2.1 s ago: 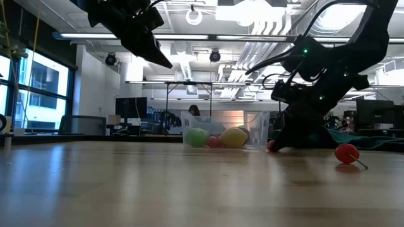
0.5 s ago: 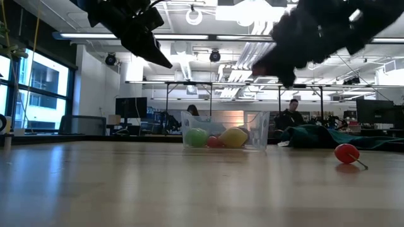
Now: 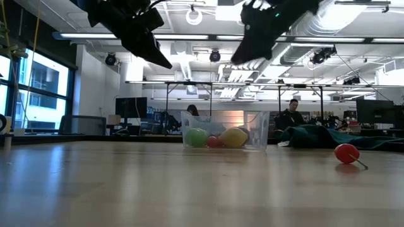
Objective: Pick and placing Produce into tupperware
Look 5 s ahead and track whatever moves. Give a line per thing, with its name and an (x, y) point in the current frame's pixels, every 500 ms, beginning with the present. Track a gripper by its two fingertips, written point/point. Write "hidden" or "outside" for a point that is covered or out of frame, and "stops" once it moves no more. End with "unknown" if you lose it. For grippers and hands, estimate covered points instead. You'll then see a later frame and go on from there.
small red fruit: (238, 59) (229, 116) (226, 121) (225, 126) (223, 130) stops
robot's right gripper: (234, 61)/(236, 64) (227, 118)/(229, 120) (224, 125)/(227, 126) (223, 125)/(227, 126) (222, 94)/(225, 97) (256, 30)/(256, 38) (302, 24)/(297, 37) (336, 55)/(317, 64) (355, 107)/(328, 109) (360, 153)/(331, 149) (357, 160)/(329, 155)

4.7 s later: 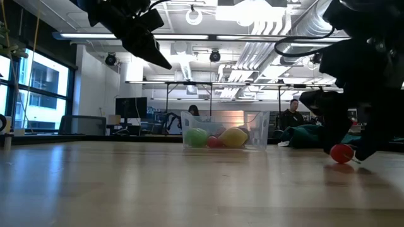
red cherry with stem: (342, 153) (340, 153) (342, 153) (344, 154) (338, 147) (297, 114) (256, 81) (231, 76) (228, 113) hidden hidden
robot's right gripper: (357, 157)/(329, 152) (357, 160)/(329, 154) (354, 165)/(326, 159) (354, 165)/(332, 160) (350, 163)/(332, 159) (279, 52)/(272, 55) (237, 0)/(239, 4) (225, 96)/(227, 99) (225, 122)/(228, 124) (224, 122)/(227, 124) (220, 97)/(223, 102)

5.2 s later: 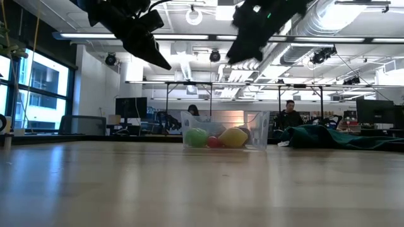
pinkish-red berry: hidden hidden hidden hidden hidden hidden hidden hidden hidden (354, 99) (273, 33)
robot's right gripper: (228, 60)/(230, 65) (315, 39)/(315, 46) outside outside outside outside outside outside outside (361, 116)/(359, 118) (266, 19)/(268, 23)

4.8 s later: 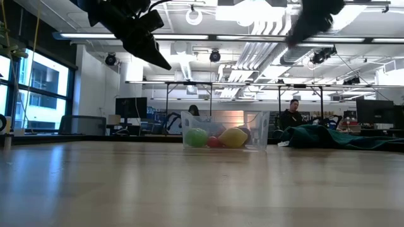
pinkish-red berry: (292, 42) (252, 39) (246, 105) (251, 123) (251, 128) (252, 134) (256, 143) stops
robot's right gripper: (290, 48)/(291, 51) (243, 43)/(245, 47) (245, 111)/(247, 112) (253, 130)/(254, 130) (251, 135)/(251, 136) (249, 135)/(250, 136) (249, 129)/(250, 131) (266, 65)/(267, 72) (350, 31)/(354, 38) outside outside

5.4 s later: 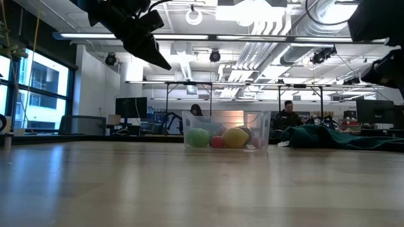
red strawberry with green top: hidden hidden hidden hidden hidden hidden hidden hidden (335, 86) (263, 44) (240, 76)
robot's right gripper: outside outside outside outside outside outside outside outside (313, 86)/(307, 88) (232, 22)/(234, 25) (239, 89)/(241, 90)

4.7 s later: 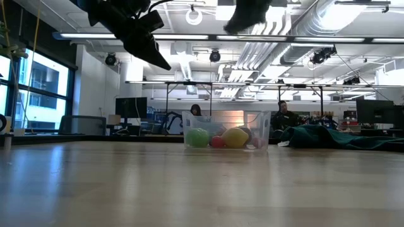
red strawberry with green top: (234, 27) (244, 108) (247, 123) (248, 127) (248, 130) (249, 134) (250, 138) stops
robot's right gripper: (227, 31)/(230, 34) (244, 113)/(245, 114) (248, 127)/(248, 128) (249, 132)/(249, 133) (247, 132)/(247, 133) (248, 129)/(248, 129) (279, 85)/(281, 90) (394, 80)/(398, 82) outside outside outside

